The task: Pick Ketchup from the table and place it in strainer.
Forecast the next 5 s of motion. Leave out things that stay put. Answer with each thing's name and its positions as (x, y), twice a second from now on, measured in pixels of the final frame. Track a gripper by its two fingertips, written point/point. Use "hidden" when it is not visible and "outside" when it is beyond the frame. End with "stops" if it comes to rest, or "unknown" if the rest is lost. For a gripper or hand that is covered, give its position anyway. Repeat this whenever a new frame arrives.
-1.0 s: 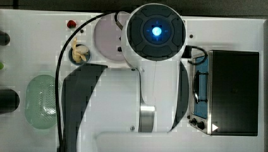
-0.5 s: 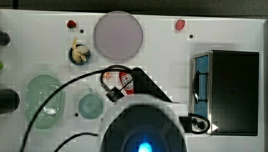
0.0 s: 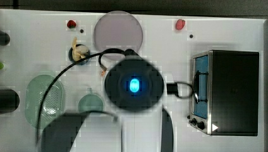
red ketchup bottle: hidden (128, 85) (128, 85) (128, 85) (129, 84) (130, 83) hidden hidden (67, 92) (53, 92) (41, 91)
gripper: (141, 101)/(119, 82) (146, 91)/(125, 85) (144, 79)/(123, 80) (140, 79)/(122, 82) (138, 86)/(122, 89) (137, 87)/(125, 89) (140, 86)/(127, 88) (137, 78)/(119, 79) (91, 87)/(73, 87) (55, 98)/(38, 98) (43, 98)/(27, 97)

